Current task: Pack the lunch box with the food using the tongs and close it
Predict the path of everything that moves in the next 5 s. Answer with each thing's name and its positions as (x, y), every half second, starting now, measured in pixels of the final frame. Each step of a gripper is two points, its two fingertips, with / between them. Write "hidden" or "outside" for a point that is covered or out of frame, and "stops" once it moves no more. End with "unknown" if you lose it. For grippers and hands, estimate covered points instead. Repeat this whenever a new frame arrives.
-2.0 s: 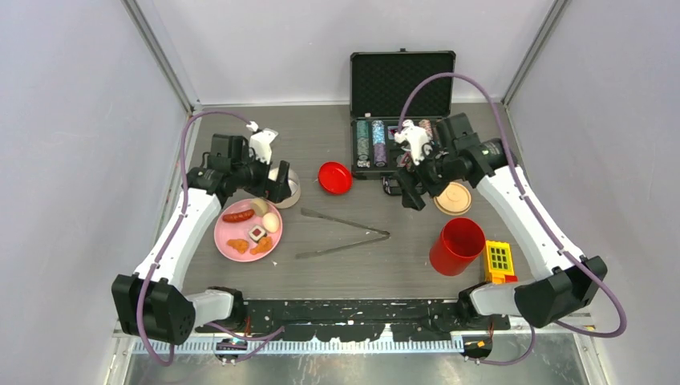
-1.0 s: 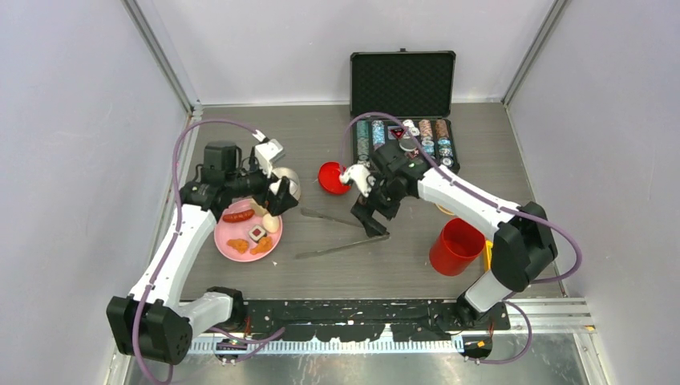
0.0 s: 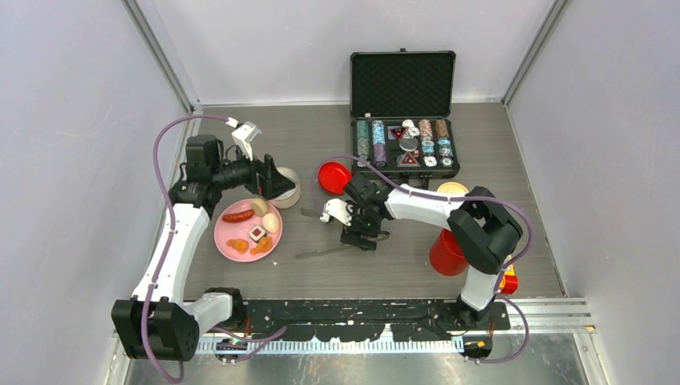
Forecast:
metal tongs: (342, 234) (343, 236) (343, 237) (352, 222) (342, 220) (338, 226) stops
robot's left gripper: (275, 171)/(294, 183) (275, 171)/(294, 181) (277, 169)/(295, 177) (281, 168)/(296, 174) (291, 174)/(303, 195) (305, 203)/(310, 229) (310, 219)/(310, 239) (311, 229)/(311, 236) (309, 232)/(309, 235) (308, 230)/(308, 233) (305, 218)/(306, 235)
robot's right gripper: (364, 249)/(366, 226) (354, 245)/(355, 227) (362, 244)/(363, 235) (366, 229)/(368, 225) (356, 226)/(357, 222) (352, 231)/(353, 227) (351, 233)/(352, 229) (351, 232)/(351, 228) (348, 244)/(350, 227) (345, 243)/(346, 234) (345, 239)/(346, 235)

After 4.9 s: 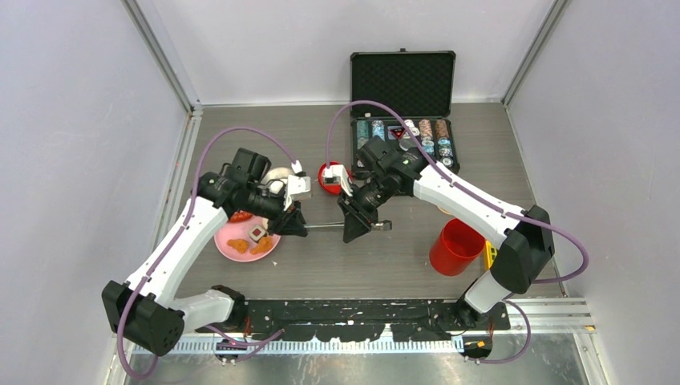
metal tongs: (337, 225) (336, 217) (324, 207) (302, 202) (297, 206) (293, 208) (293, 208) (291, 205) (297, 192) (308, 184) (312, 191)
tan bun: hidden (259, 206) (259, 206) (259, 206) (259, 206) (259, 206) (259, 206) (258, 201) (263, 184) (276, 174) (280, 184)
robot's left gripper: (308, 229)/(308, 233) (267, 174)/(285, 196) (243, 163)/(265, 169) (231, 160)/(253, 161) (225, 161)/(247, 159) (218, 160)/(240, 154) stops
robot's right gripper: (345, 240)/(346, 236) (348, 231)/(350, 226) (335, 219)/(338, 212) (313, 213)/(317, 206) (308, 216)/(313, 207) (304, 221)/(309, 212) (304, 219)/(307, 213) (304, 216)/(307, 211) (305, 205)/(307, 200) (324, 197)/(328, 193) (319, 207)/(322, 204)

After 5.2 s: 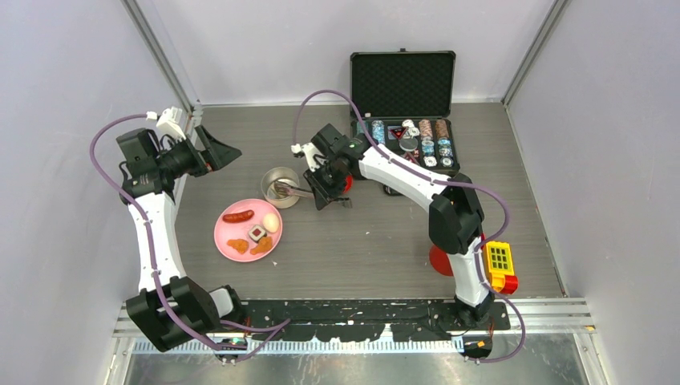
metal tongs: (312, 195) (317, 187) (313, 194) (298, 212) (293, 223) (291, 226) (288, 227) (287, 230) (286, 227) (285, 225) (283, 221)
robot's left gripper: (220, 157)/(239, 150) (221, 158)/(240, 151) (221, 158)/(240, 151) (212, 164)/(233, 158) (198, 167)/(218, 157) stops
robot's right gripper: (320, 208)/(323, 205) (325, 202)/(329, 199) (321, 197)/(329, 190) (308, 224)/(313, 213) (305, 236)/(309, 226) (302, 238)/(307, 227) (301, 241)/(306, 228) (300, 244)/(306, 231) (298, 238)/(303, 225) (300, 234)/(304, 222) (297, 230)/(301, 218)

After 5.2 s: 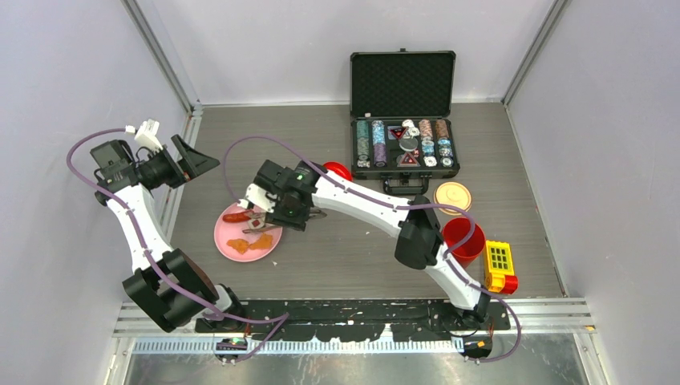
robot's right gripper: (298, 228)/(300, 216) (306, 216)/(304, 201) (308, 212)/(306, 198) (308, 211)/(306, 198) (306, 215)/(304, 200) (313, 212)/(313, 195) (316, 215)/(315, 199) (315, 217)/(314, 201) (317, 214)/(316, 198) stops

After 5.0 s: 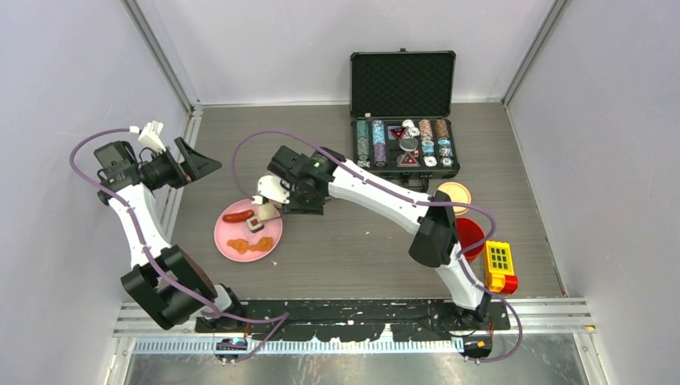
metal tongs: (288, 207) (319, 189) (396, 184) (450, 233) (476, 241) (496, 241) (493, 247) (491, 252) (492, 252) (481, 233) (463, 204)
cream-colored egg: (267, 212) (283, 187) (354, 169) (412, 207) (447, 206) (480, 200) (475, 210) (471, 212) (468, 221) (462, 232) (455, 240)
robot's left gripper: (204, 171)/(220, 163) (226, 171)/(246, 168) (247, 167)/(269, 170) (261, 167)/(283, 173) stops
robot's right gripper: (314, 211)/(314, 198) (337, 198)/(340, 185) (418, 199)/(424, 186) (469, 259)/(478, 246) (489, 267)/(503, 257) (512, 267)/(528, 260) (505, 276)/(520, 269) (501, 278)/(516, 272) (499, 278)/(518, 270) (496, 278)/(517, 269) (470, 235)/(484, 224)

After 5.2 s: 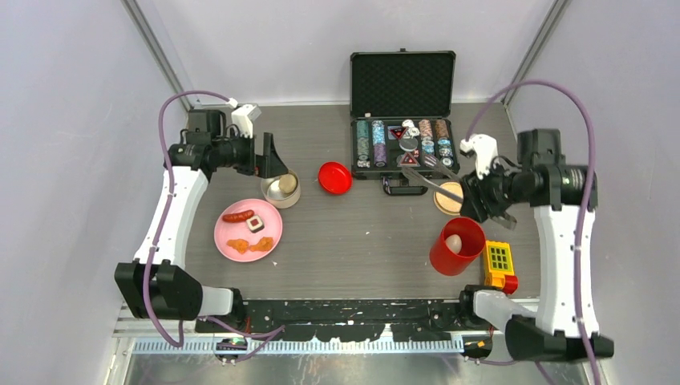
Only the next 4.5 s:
metal tongs: (457, 192) (371, 188) (313, 199) (296, 212) (283, 225) (279, 233) (277, 235) (277, 233) (279, 223) (305, 189)
sushi roll piece: (255, 223) (255, 223) (255, 223) (255, 223) (255, 223) (255, 223) (255, 223) (257, 220) (248, 208) (275, 173)
robot's left gripper: (264, 164)/(287, 169) (235, 162)/(258, 156) (216, 164)/(242, 152) (204, 167)/(230, 150) stops
robot's right gripper: (461, 212)/(473, 202) (384, 196)/(389, 185) (320, 216)/(327, 208) (294, 228)/(302, 221) (287, 240)/(297, 232) (286, 250)/(297, 241) (285, 254)/(296, 244) (287, 250)/(295, 242) (290, 241)/(298, 233) (313, 200)/(321, 195)

